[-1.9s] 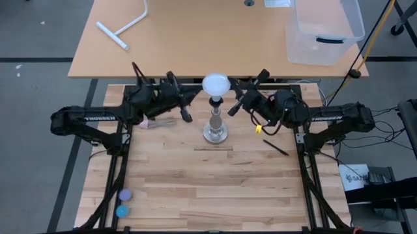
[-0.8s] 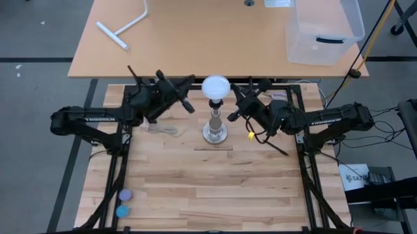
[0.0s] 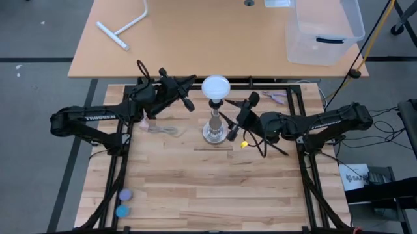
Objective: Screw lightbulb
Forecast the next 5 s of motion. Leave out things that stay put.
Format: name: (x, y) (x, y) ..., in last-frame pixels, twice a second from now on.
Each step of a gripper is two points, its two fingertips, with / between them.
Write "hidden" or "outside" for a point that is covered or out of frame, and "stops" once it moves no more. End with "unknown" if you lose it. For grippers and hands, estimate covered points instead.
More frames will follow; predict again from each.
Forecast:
white lightbulb: (216, 88) (216, 88) (213, 89) (215, 86) (216, 84) (217, 82) (217, 81) (215, 83) (213, 91) (214, 101) (217, 97)
lamp stand with round silver base: (215, 126) (215, 126) (215, 127) (219, 122) (220, 120) (219, 119) (219, 118) (216, 119) (218, 123) (218, 131) (217, 132)
robot's left gripper: (195, 75)/(196, 76) (197, 80)/(198, 81) (200, 86)/(200, 87) (201, 96)/(202, 98) (210, 103)/(214, 112) (217, 98)/(222, 109) (218, 97)/(222, 104) (220, 99)/(221, 103) (223, 109)/(223, 112) (221, 121)/(221, 124) (222, 119)/(221, 122)
robot's right gripper: (220, 111)/(226, 101) (210, 102)/(220, 91) (208, 99)/(213, 91) (212, 95)/(216, 89) (212, 92)/(215, 86) (212, 91)/(215, 85) (212, 90)/(216, 84) (210, 93)/(213, 86) (209, 100)/(211, 93) (210, 113)/(209, 105) (212, 114)/(210, 102)

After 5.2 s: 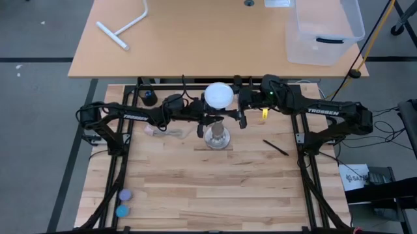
white lightbulb: (219, 96) (216, 87) (214, 84) (213, 87) (211, 94) (212, 101) (213, 98) (215, 91) (214, 87) (213, 89) (209, 95)
robot's left gripper: (222, 116)/(222, 119) (221, 108)/(222, 111) (220, 105)/(221, 108) (220, 105)/(221, 108) (222, 115)/(222, 118) (219, 125)/(218, 128) (221, 121)/(220, 124) (222, 114)/(222, 117) (221, 109)/(222, 112) (221, 109)/(222, 112) (222, 116)/(222, 119)
robot's right gripper: (216, 112)/(214, 99) (219, 103)/(221, 90) (211, 100)/(216, 88) (209, 95)/(213, 86) (208, 104)/(209, 96) (208, 111)/(208, 103) (209, 110)/(209, 95) (211, 105)/(215, 92) (211, 103)/(218, 91) (209, 98)/(215, 89) (206, 104)/(208, 96)

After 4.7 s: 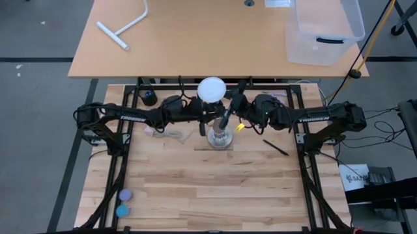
white lightbulb: (212, 90) (208, 98) (209, 105) (213, 105) (216, 99) (215, 96) (215, 94) (214, 98) (214, 102) stops
lamp stand with round silver base: (218, 129) (218, 133) (218, 138) (218, 138) (218, 136) (218, 134) (219, 133) (219, 135) stops
robot's left gripper: (222, 111)/(222, 114) (222, 121)/(221, 124) (220, 129)/(219, 132) (221, 127)/(220, 130) (222, 122)/(222, 125) (222, 117)/(222, 120) (222, 115)/(222, 118) (222, 117)/(222, 120) (222, 124)/(221, 127) stops
robot's right gripper: (208, 99)/(212, 92) (205, 108)/(206, 100) (208, 116)/(206, 108) (208, 117)/(206, 105) (217, 115)/(218, 101) (218, 113)/(221, 99) (209, 106)/(214, 93) (210, 103)/(212, 95) (211, 109)/(211, 101) (211, 120)/(209, 111) (214, 120)/(212, 105)

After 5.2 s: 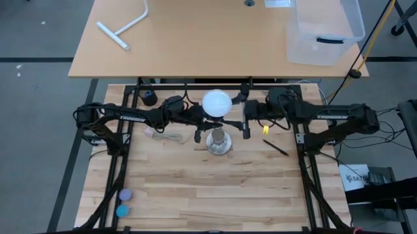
white lightbulb: (216, 103) (216, 92) (216, 91) (215, 93) (214, 96) (213, 99) (212, 103) (214, 99) stops
robot's left gripper: (222, 124)/(221, 127) (222, 115)/(222, 118) (222, 113)/(223, 116) (222, 113)/(223, 117) (222, 121)/(222, 124) (222, 128)/(221, 131) (221, 129)/(220, 132) (222, 128)/(221, 131) (222, 124)/(222, 127) (222, 115)/(222, 118) (222, 118)/(222, 122)
robot's right gripper: (219, 121)/(219, 106) (217, 116)/(220, 102) (212, 109)/(219, 97) (209, 101)/(215, 91) (205, 106)/(208, 98) (208, 110)/(207, 101) (210, 110)/(208, 101) (211, 109)/(209, 94) (213, 114)/(214, 99) (207, 105)/(212, 91) (207, 104)/(210, 96)

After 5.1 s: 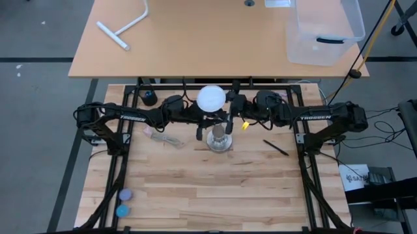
robot's left gripper: (222, 120)/(222, 124) (222, 126)/(222, 129) (222, 127)/(222, 131) (222, 127)/(222, 130) (223, 125)/(222, 128) (223, 125)/(222, 128) (222, 128)/(222, 131) (223, 128)/(222, 131) (222, 129)/(222, 132) (222, 129)/(222, 132) (223, 124)/(222, 128)
robot's right gripper: (207, 105)/(209, 97) (209, 111)/(208, 102) (211, 117)/(208, 102) (217, 116)/(215, 100) (208, 120)/(210, 105) (203, 113)/(206, 103) (205, 116)/(204, 108) (210, 113)/(207, 105) (214, 117)/(210, 102) (227, 115)/(225, 99) (224, 118)/(225, 105)

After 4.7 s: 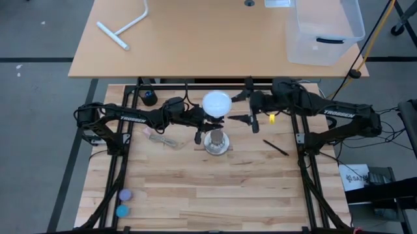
robot's right gripper: (228, 117)/(226, 102) (223, 121)/(225, 108) (218, 118)/(222, 106) (212, 110)/(218, 98) (209, 108)/(211, 100) (211, 109)/(211, 101) (216, 112)/(214, 104) (220, 117)/(217, 110) (220, 124)/(213, 107) (233, 110)/(232, 92) (229, 115)/(231, 98)

